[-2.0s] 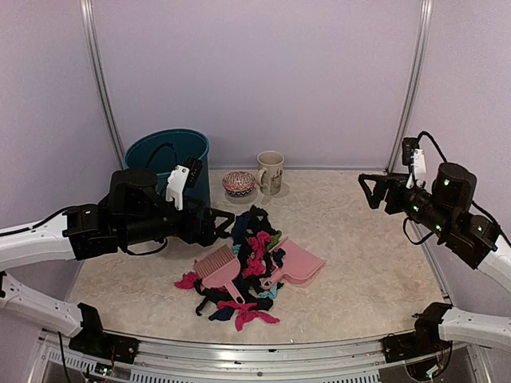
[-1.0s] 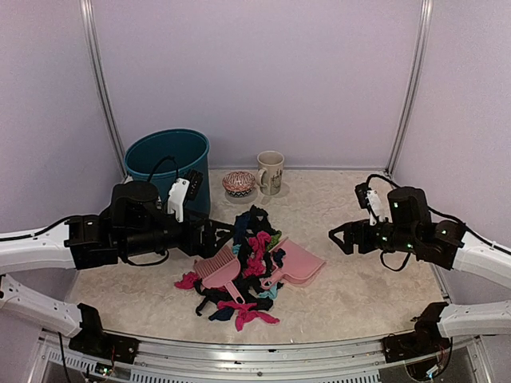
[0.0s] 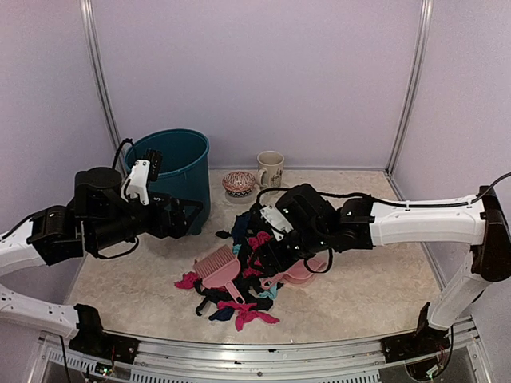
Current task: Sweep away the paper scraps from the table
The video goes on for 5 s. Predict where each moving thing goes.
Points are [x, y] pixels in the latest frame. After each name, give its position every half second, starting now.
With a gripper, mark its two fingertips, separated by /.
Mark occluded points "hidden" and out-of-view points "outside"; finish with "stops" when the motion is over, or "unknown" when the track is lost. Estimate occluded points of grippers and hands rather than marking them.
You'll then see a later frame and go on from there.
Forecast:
pink hand brush: [219, 271] [219, 271] [219, 271] [219, 271] [213, 271] [215, 251] [230, 246] [242, 242] [246, 230] [248, 231] [244, 244]
small magenta scrap: [188, 280] [188, 280] [188, 280] [188, 280] [178, 290] stops
robot's left gripper: [171, 198]/[201, 204] [151, 190]/[182, 198] [144, 196]/[175, 205] [147, 201]/[177, 210] [146, 201]/[177, 211] [150, 199]/[181, 208] [165, 202]/[196, 209] [193, 218]/[221, 227] [220, 229]/[238, 238] [234, 228]/[241, 236] [239, 238]/[247, 243]
robot's right gripper: [250, 265]/[270, 252] [224, 276]/[239, 268] [223, 291]/[234, 285] [228, 297]/[239, 290] [234, 297]/[239, 293] [236, 278]/[242, 275] [253, 274]/[258, 270] [267, 271]/[271, 265] [273, 263]/[276, 257] [281, 266]/[283, 260] [279, 272]/[281, 265]

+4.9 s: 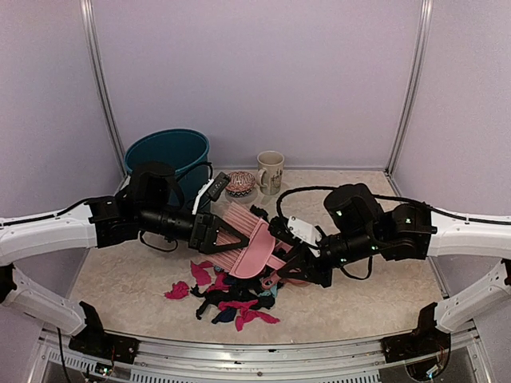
pink hand brush: [244, 243] [242, 247] [242, 247] [242, 245] [235, 232] [231, 215] stops
robot's left gripper: [239, 237]/[247, 242] [242, 241]/[246, 243] [243, 241]/[243, 241] [239, 239]/[239, 239] [229, 225]/[229, 225] [220, 210]/[220, 210] [221, 209]/[221, 209] stops
robot's right gripper: [279, 272]/[281, 265] [282, 274]/[284, 267] [281, 274]/[284, 263] [293, 272]/[309, 241] [303, 250]/[319, 233] [296, 235]/[297, 226] [286, 229]/[281, 221] [282, 218]/[277, 212] [278, 215]/[274, 212] [274, 213]/[272, 212] [273, 212]/[273, 212]

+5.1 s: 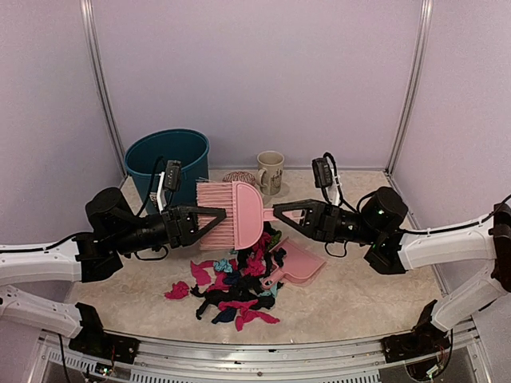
pink hand brush: [235, 215] [272, 197] [315, 205] [329, 213] [331, 211] [331, 211] [330, 212] [330, 212] [331, 211] [335, 210] [341, 211]
light blue scrap: [270, 291] [270, 291] [270, 291] [270, 291] [270, 291] [268, 290] [261, 287] [260, 287] [263, 290] [272, 289] [273, 285]
robot's left gripper: [223, 210]/[224, 212] [216, 212]/[226, 214] [241, 225]/[260, 231] [271, 267]/[288, 276] [280, 277]/[299, 283] [268, 270]/[290, 274] [264, 271]/[286, 274] [262, 274]/[284, 279] [273, 276]/[296, 283] [291, 278]/[312, 284] [284, 265]/[309, 273]
robot's right gripper: [274, 212]/[274, 211] [305, 198]/[305, 197] [339, 202]/[340, 202] [349, 211]/[350, 210] [351, 209]/[352, 209] [351, 209]/[353, 208] [350, 209]/[351, 209] [350, 210]/[351, 210] [350, 209]/[352, 209] [358, 207]/[359, 207] [362, 210]/[363, 209]

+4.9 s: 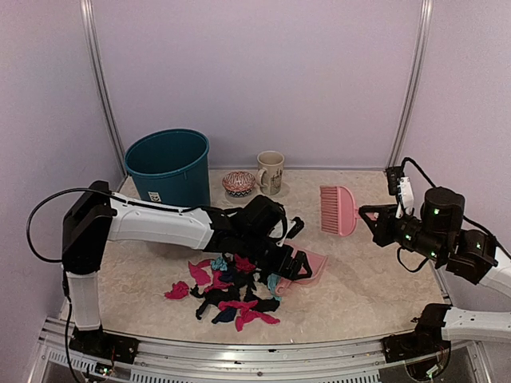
pink hand brush: [341, 211] [343, 211] [343, 211] [343, 211] [344, 211] [345, 211] [347, 210] [353, 197] [367, 182] [384, 171] [383, 173]
pink dustpan: [299, 268] [300, 267] [300, 268] [301, 269] [304, 270] [307, 267] [311, 260] [312, 256] [320, 239] [316, 217] [312, 216]
small navy scrap: hidden hidden hidden hidden hidden hidden hidden [291, 254] hidden hidden [287, 292]
robot's left gripper: [285, 268]/[310, 275] [275, 264]/[305, 275] [274, 279]/[299, 290] [278, 283]/[297, 292] [279, 288]/[292, 294] [281, 289]/[289, 293] [281, 278]/[289, 283] [280, 276]/[287, 278] [290, 274]/[294, 271] [289, 255]/[287, 247] [286, 255]/[283, 246]
robot's right gripper: [362, 210]/[363, 209] [364, 210]/[365, 210] [365, 210]/[366, 210] [365, 211]/[366, 210] [365, 210]/[366, 210] [367, 211]/[368, 211] [369, 210]/[370, 210] [375, 199]/[376, 199] [388, 186]/[389, 186] [408, 179]/[409, 179] [406, 181]/[407, 182]

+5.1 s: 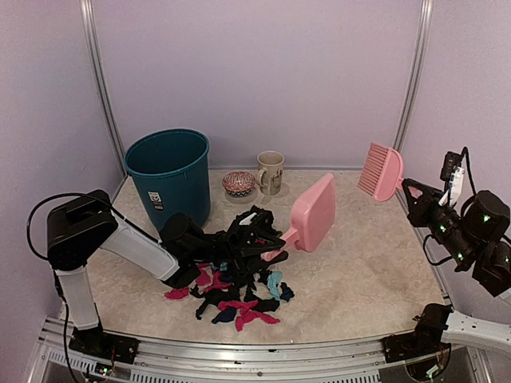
pink hand brush: [382, 173] [374, 179] [364, 187] [358, 194] [358, 196] [358, 199] [359, 199] [359, 199] stops
pink dustpan: [311, 216] [315, 212] [308, 236] [269, 256] [294, 294] [309, 301] [324, 300] [338, 296] [342, 289] stops
robot's left gripper: [286, 255]/[283, 246] [288, 252]/[288, 245] [278, 266]/[284, 266] [239, 285]/[246, 288] [256, 314]/[262, 321] [271, 316]/[276, 323] [289, 314]/[294, 321] [304, 310]/[309, 317] [308, 305]/[312, 311] [305, 299]/[314, 312] [291, 286]/[311, 314]
robot's right gripper: [405, 182]/[406, 182] [394, 185]/[395, 185] [382, 191]/[383, 191] [373, 196]/[375, 196] [374, 198]/[375, 198] [374, 202]/[375, 202] [375, 203]/[376, 203] [375, 203]/[376, 202] [379, 201]/[380, 201] stops

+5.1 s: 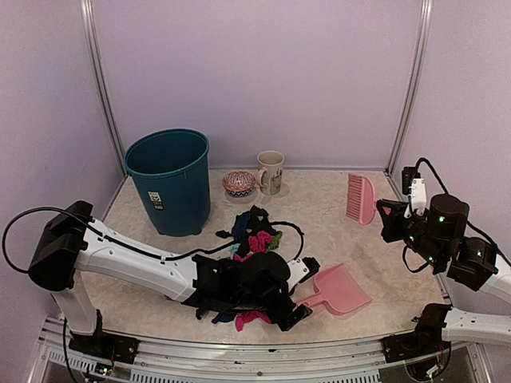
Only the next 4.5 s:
robot's left gripper: [289, 284]/[310, 313] [304, 279]/[325, 307] [305, 286]/[325, 313] [309, 293]/[323, 315] [309, 298]/[318, 312] [310, 295]/[318, 308] [308, 298]/[315, 308] [311, 294]/[319, 304] stops

